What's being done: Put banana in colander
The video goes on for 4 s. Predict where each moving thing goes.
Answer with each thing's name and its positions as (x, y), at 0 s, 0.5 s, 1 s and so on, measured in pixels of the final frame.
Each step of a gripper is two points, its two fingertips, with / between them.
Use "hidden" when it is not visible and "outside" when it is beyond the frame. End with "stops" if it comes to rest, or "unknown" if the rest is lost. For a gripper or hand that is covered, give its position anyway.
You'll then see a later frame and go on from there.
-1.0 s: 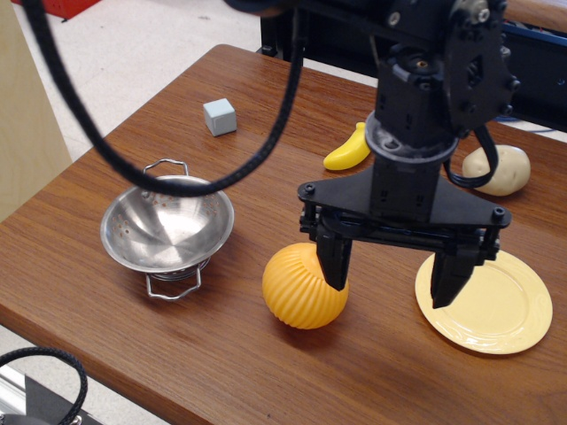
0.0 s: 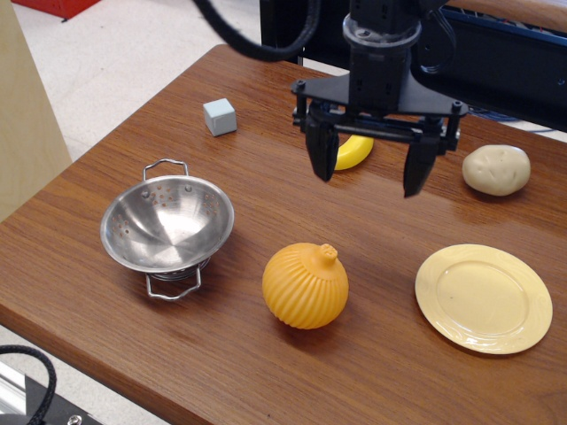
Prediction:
yellow toy banana: (351, 151) (351, 151) (351, 151) (353, 152) (364, 158) (300, 160) (191, 165) (161, 207) (190, 236)
black robot gripper: (325, 181)/(408, 197) (312, 143)/(381, 160) (338, 125)/(399, 141) (333, 148)/(389, 164) (348, 166)/(384, 174) (284, 170)/(321, 178) (175, 177)/(217, 186) (138, 213)/(188, 223) (126, 221)/(208, 233)

